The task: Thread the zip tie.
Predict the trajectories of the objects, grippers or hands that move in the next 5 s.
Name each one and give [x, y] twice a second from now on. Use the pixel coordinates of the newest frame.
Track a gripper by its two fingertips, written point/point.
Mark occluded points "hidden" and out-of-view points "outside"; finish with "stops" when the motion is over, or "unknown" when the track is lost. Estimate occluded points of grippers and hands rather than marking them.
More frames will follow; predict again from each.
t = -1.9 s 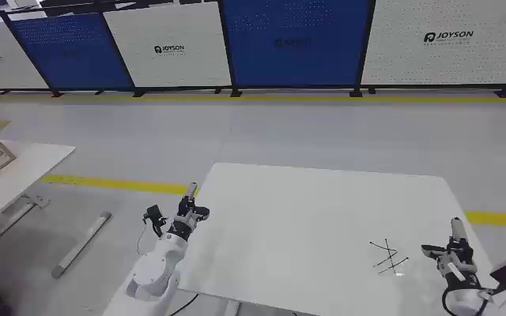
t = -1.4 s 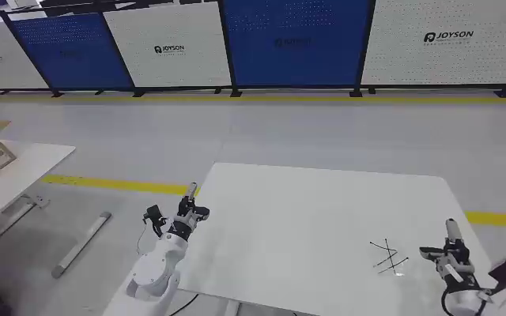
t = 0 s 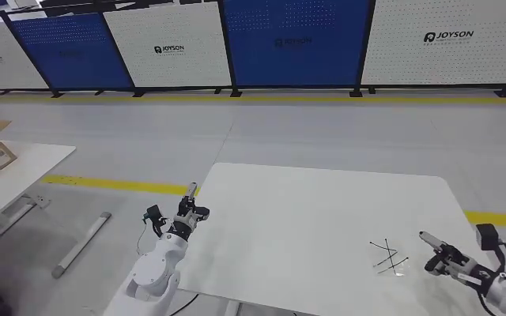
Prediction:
robot's right gripper: [422, 233]/[428, 262] [420, 233]/[428, 263] [412, 248]/[436, 265] [411, 246]/[435, 264] [398, 243]/[429, 259] [390, 244]/[423, 259] [398, 253]/[422, 265] [401, 255]/[413, 262] [401, 254]/[410, 260] [401, 255]/[408, 259] [406, 257]/[407, 258]

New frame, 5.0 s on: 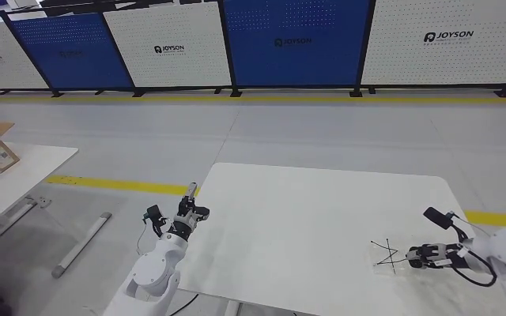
black zip tie: [393, 262] [400, 261] [407, 260] [409, 250] [405, 239] [398, 237] [383, 235] [367, 229] [364, 228] [360, 218] [352, 215]
robot's left gripper: [204, 207]/[194, 181] [204, 207]/[194, 181] [204, 207]/[194, 181] [204, 207]/[194, 181] [204, 207]/[194, 181] [204, 207]/[194, 181] [204, 207]/[194, 181] [204, 207]/[194, 181] [207, 205]/[197, 179] [236, 211]/[233, 183] [236, 211]/[233, 183]
robot's right gripper: [406, 257]/[407, 258] [410, 257]/[411, 257] [427, 258]/[427, 258] [428, 245]/[428, 245] [424, 239]/[424, 240] [421, 239]/[421, 239] [397, 237]/[397, 237] [384, 229]/[385, 228] [381, 228]/[381, 228] [380, 223]/[381, 223] [366, 216]/[366, 215]

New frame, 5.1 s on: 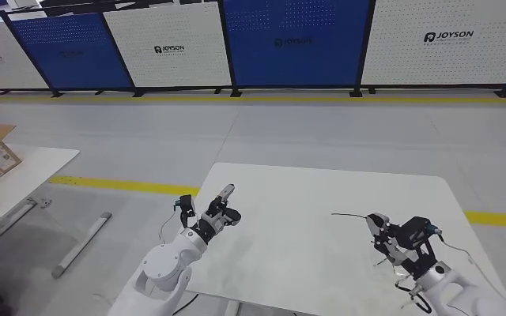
black zip tie: [350, 215] [343, 219] [336, 221] [335, 219] [336, 218] [333, 218] [327, 220] [314, 224] [301, 228] [293, 230] [293, 230]
robot's left gripper: [236, 211]/[233, 183] [236, 211]/[233, 183] [236, 211]/[233, 183] [236, 211]/[233, 183] [239, 213]/[236, 184] [268, 239]/[268, 204] [278, 245]/[275, 206] [285, 242]/[280, 201] [296, 245]/[288, 200] [297, 235]/[284, 191] [299, 246]/[288, 200]
robot's right gripper: [366, 216]/[366, 215] [362, 212]/[362, 211] [352, 222]/[353, 222] [352, 220]/[352, 219] [352, 220]/[352, 219] [352, 220]/[352, 219] [331, 223]/[331, 223] [318, 224]/[319, 223] [307, 229]/[307, 228] stops

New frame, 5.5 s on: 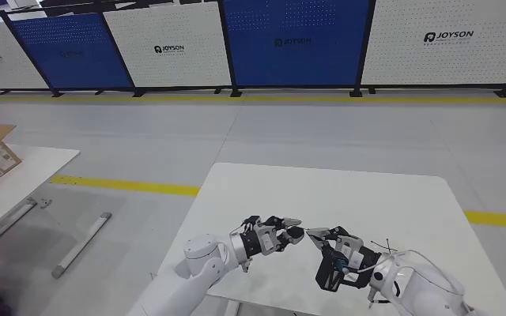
robot's left gripper: [304, 229]/[301, 218] [302, 226]/[301, 221] [302, 226]/[302, 226] [298, 221]/[298, 220] [293, 221]/[293, 220] [292, 223]/[292, 223] [292, 221]/[292, 220] [292, 221]/[292, 221] [298, 227]/[298, 226] [302, 229]/[302, 228] [305, 231]/[305, 230]
robot's right gripper: [307, 229]/[307, 228] [307, 229]/[307, 228] [307, 229]/[307, 228] [311, 249]/[335, 206] [322, 247]/[355, 202] [322, 239]/[347, 210] [317, 243]/[336, 221] [319, 242]/[328, 235] [313, 250]/[321, 246] [315, 247]/[319, 247] [316, 244]/[320, 246]

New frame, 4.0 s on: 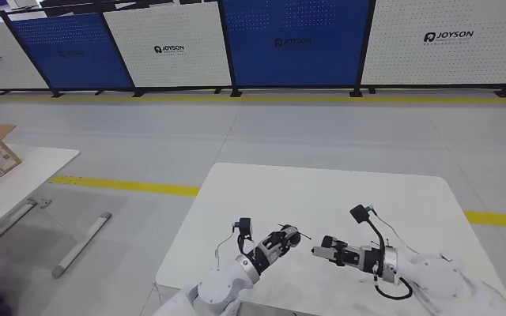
black zip tie: [295, 231] [298, 232] [300, 234] [302, 235] [302, 237] [303, 239] stops
robot's left gripper: [298, 227]/[298, 226] [302, 229]/[302, 228] [305, 231]/[305, 230] [306, 232]/[306, 232] [306, 233]/[306, 233] [303, 247]/[305, 228] [303, 256]/[302, 229] [302, 250]/[299, 223] [305, 252]/[302, 228] [309, 243]/[307, 233] [309, 240]/[309, 240]

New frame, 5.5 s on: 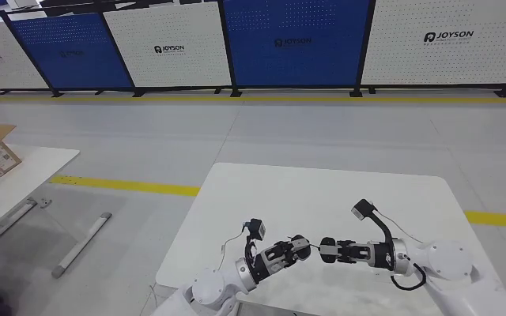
black zip tie: [304, 243] [303, 240] [296, 233] [293, 224] [285, 211] [282, 205] [284, 207] [287, 210] [288, 211] [285, 216] [281, 222]
robot's left gripper: [310, 240]/[310, 240] [307, 236]/[307, 236] [299, 229]/[299, 229] [296, 220]/[296, 219] [283, 199]/[282, 199] [285, 199]/[285, 199] [285, 197]/[285, 197] [290, 206]/[290, 206] [290, 206]/[290, 206] [291, 215]/[291, 215] [285, 218]/[285, 218]
robot's right gripper: [317, 249]/[317, 249] [319, 248]/[319, 249] [358, 241]/[348, 246] stops

